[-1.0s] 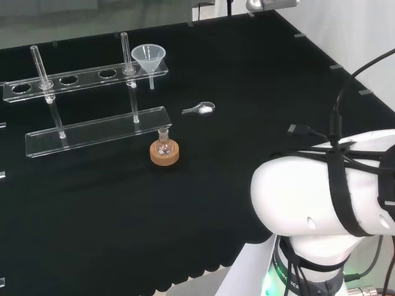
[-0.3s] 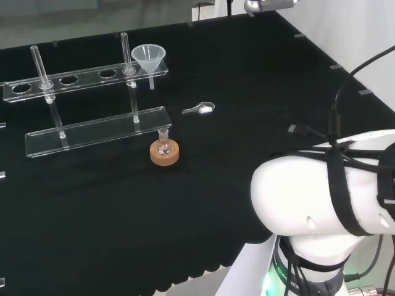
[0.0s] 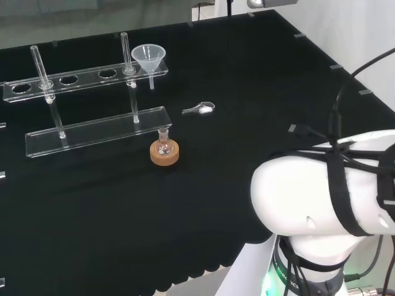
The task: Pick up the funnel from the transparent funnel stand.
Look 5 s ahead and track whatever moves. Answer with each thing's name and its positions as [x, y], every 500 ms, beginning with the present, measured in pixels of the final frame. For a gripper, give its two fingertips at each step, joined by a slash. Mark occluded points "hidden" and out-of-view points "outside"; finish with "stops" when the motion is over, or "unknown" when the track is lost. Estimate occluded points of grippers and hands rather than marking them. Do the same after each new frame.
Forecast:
robot gripper: outside outside outside outside outside [132, 32]/[136, 19] [132, 47]/[136, 32] [132, 62]/[136, 44] [136, 65]/[139, 47] [142, 69]/[144, 51] [146, 73]/[149, 54]

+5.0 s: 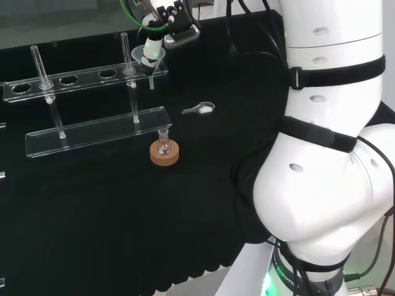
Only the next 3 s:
robot gripper: [146, 73]/[149, 54] [147, 73]/[150, 55] [146, 72]/[149, 54] [146, 72]/[149, 55] [149, 74]/[151, 59] [146, 74]/[148, 62] [147, 75]/[149, 65]

